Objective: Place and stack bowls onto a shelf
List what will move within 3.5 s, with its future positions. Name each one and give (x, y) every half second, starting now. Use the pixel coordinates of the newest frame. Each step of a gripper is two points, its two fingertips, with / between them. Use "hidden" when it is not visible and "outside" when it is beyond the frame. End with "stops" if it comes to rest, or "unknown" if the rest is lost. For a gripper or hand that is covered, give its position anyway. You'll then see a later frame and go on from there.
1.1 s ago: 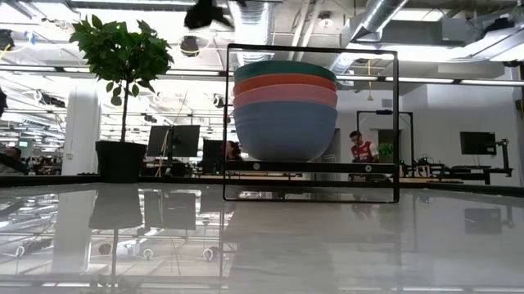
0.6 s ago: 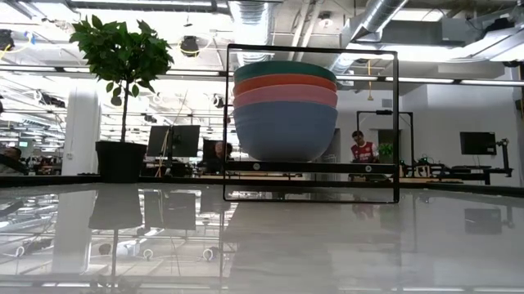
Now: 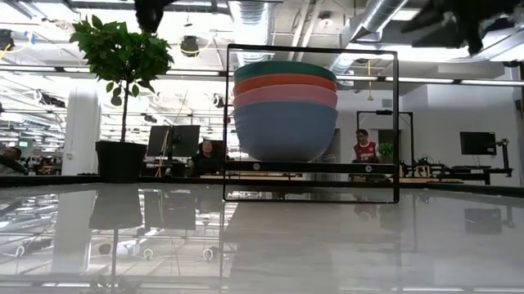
robot's left gripper: outside (166, 42)/(159, 21) (153, 91)/(148, 73) (148, 108)/(144, 93) (145, 118)/(143, 101) (146, 91)/(143, 74) (145, 94)/(142, 77) (145, 98)/(145, 83)
robot's right gripper: (401, 30)/(412, 45) (413, 80)/(424, 96) (407, 94)/(417, 108) (406, 102)/(419, 113) stops

